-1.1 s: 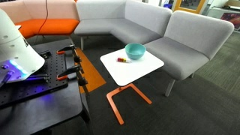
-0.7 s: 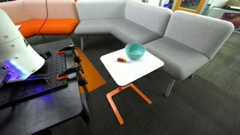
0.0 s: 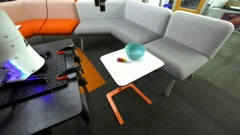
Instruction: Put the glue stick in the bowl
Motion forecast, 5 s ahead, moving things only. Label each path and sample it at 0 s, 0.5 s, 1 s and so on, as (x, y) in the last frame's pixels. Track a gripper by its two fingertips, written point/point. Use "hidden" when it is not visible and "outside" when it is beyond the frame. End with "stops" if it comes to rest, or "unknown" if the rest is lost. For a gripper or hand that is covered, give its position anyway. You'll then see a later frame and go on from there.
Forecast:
red and yellow glue stick: (123, 60) (123, 60) (123, 60) (123, 60) (123, 60) (123, 60) (124, 59) (125, 52) (127, 45) (131, 43) (134, 46)
gripper: (104, 12)/(98, 7) (113, 38)/(112, 31) (118, 51)/(118, 44) (117, 58)/(118, 52) (117, 60)/(119, 54) (118, 62)/(119, 56) (119, 61)/(119, 59) (122, 59)/(123, 56) (123, 46)/(124, 44) (127, 43)/(127, 41) (130, 47)/(130, 45)

